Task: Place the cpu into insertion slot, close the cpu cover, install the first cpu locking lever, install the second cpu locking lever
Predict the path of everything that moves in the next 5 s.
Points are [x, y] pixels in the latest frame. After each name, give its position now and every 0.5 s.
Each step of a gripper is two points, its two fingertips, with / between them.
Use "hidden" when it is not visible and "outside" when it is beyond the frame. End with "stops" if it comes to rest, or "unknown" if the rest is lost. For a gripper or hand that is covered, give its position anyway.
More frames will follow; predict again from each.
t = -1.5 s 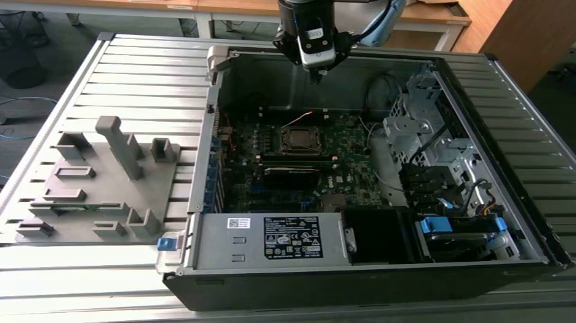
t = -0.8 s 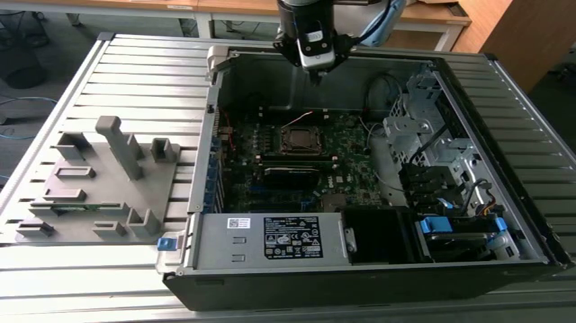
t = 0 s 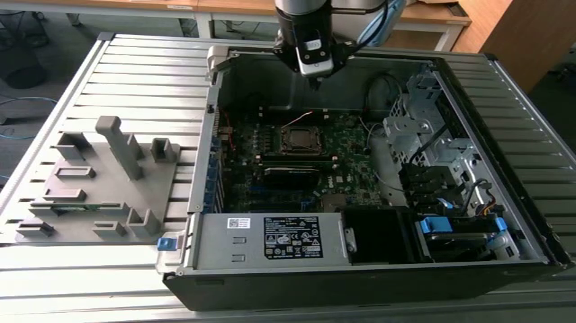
gripper: [316, 87]/[316, 87] [316, 89]/[315, 89] [316, 89]/[315, 89] [316, 89]/[315, 89] [315, 89]/[314, 89] [312, 92]/[312, 92] [312, 95]/[312, 95] [311, 98]/[311, 98] [311, 99]/[311, 99] [309, 100]/[309, 100] [309, 104]/[308, 104]

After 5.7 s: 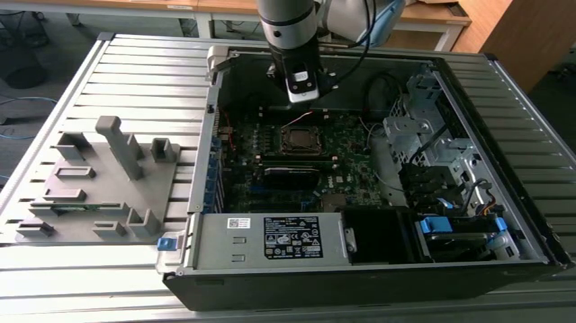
gripper: [308, 107]/[308, 107] [307, 107]/[307, 107] [306, 108]/[306, 108] [306, 111]/[306, 111] [306, 112]/[305, 111] [305, 114]/[305, 114] [305, 116]/[305, 116] [305, 116]/[305, 116] [308, 117]/[308, 117] stops

